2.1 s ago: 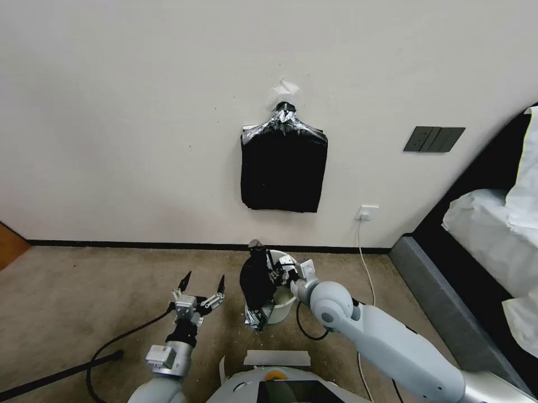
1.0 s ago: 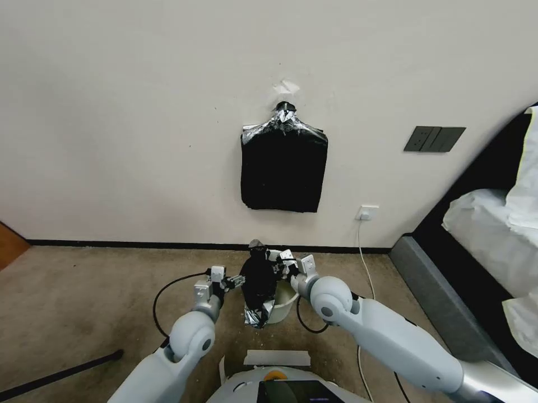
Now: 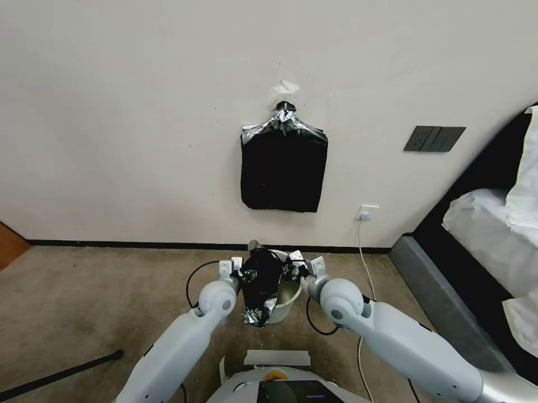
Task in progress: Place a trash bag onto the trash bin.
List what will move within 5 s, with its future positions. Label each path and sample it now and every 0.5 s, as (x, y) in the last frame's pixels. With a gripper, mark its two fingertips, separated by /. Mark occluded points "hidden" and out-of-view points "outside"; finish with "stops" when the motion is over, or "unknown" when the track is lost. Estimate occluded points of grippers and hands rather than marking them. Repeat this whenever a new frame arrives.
black trash bag: (261, 282) (262, 280) (265, 272) (268, 261) (271, 250) (272, 247) (269, 247) (260, 250) (261, 253) (263, 257) (264, 261)
white trash bin: (273, 286) (274, 286) (274, 282) (273, 277) (273, 271) (272, 263) (269, 260) (259, 263) (258, 267) (261, 268) (263, 268)
robot's left gripper: (238, 270)/(255, 270) (244, 273)/(249, 273) (246, 272)/(246, 272) (248, 262)/(249, 262) (247, 253)/(248, 253) (244, 245)/(245, 245) (240, 248)/(240, 247) (229, 254)/(229, 254) (229, 256)/(230, 256) (236, 259)/(237, 259) (239, 260)/(239, 260)
robot's right gripper: (279, 263)/(279, 263) (280, 263)/(280, 263) (282, 260)/(282, 260) (291, 235)/(291, 235) (303, 232)/(303, 232) (313, 246)/(313, 246) (301, 262)/(301, 262) (317, 259)/(305, 265) (310, 257)/(286, 279) (298, 261)/(286, 276) (291, 270)/(291, 271)

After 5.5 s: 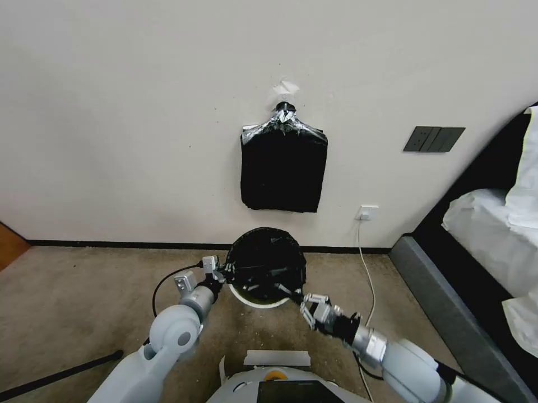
black trash bag: (266, 264) (268, 273) (270, 278) (269, 274) (266, 270) (269, 271) (278, 277) (282, 280) (283, 280) stops
white trash bin: (265, 269) (268, 273) (270, 276) (269, 273) (266, 269) (269, 270) (278, 277) (282, 280) (283, 280) stops
robot's left gripper: (236, 258)/(236, 258) (238, 263)/(239, 263) (240, 267)/(240, 267) (240, 267)/(240, 267) (234, 261)/(235, 260) (241, 259)/(241, 259) (248, 261)/(248, 261) (251, 264)/(252, 264) (253, 264)/(253, 264) stops
robot's right gripper: (283, 297)/(283, 297) (279, 322)/(278, 323) (284, 316)/(284, 316) (288, 311)/(286, 315) (301, 308)/(289, 328) (289, 291)/(277, 303) (281, 282)/(281, 282) (271, 279)/(271, 279) (276, 272)/(276, 272) (279, 274)/(279, 274) (282, 274)/(282, 274)

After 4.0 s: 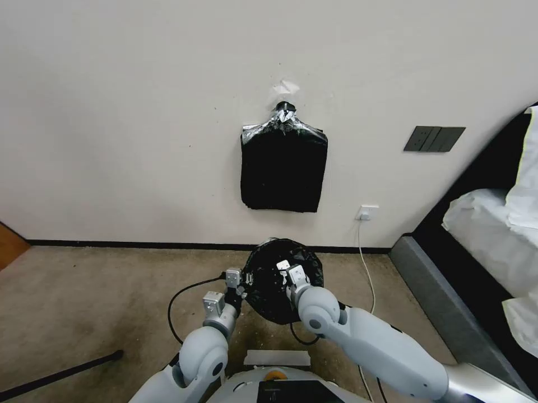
black trash bag: (283, 280) (285, 281) (287, 281) (287, 282) (288, 284) (288, 286) (290, 288) (289, 287) (284, 289) (279, 292) (275, 294)
white trash bin: (283, 280) (285, 281) (287, 281) (287, 282) (287, 284) (287, 286) (289, 288) (289, 287) (284, 289) (279, 292) (275, 295)
robot's left gripper: (253, 264)/(253, 264) (254, 264)/(255, 264) (256, 264)/(256, 264) (256, 265)/(256, 265) (255, 266)/(256, 266) (255, 267)/(256, 267) (258, 268)/(258, 268) (257, 269)/(257, 269) (253, 275)/(254, 275) (247, 287)/(247, 287) (245, 288)/(245, 288)
robot's right gripper: (276, 272)/(276, 272) (279, 274)/(279, 274) (282, 274)/(282, 274) (284, 275)/(283, 275) (286, 276)/(285, 276) (285, 278)/(285, 278) (285, 279)/(285, 279) (283, 279)/(283, 279) (291, 277)/(278, 283) (308, 281)/(283, 291) (314, 284)/(288, 293)

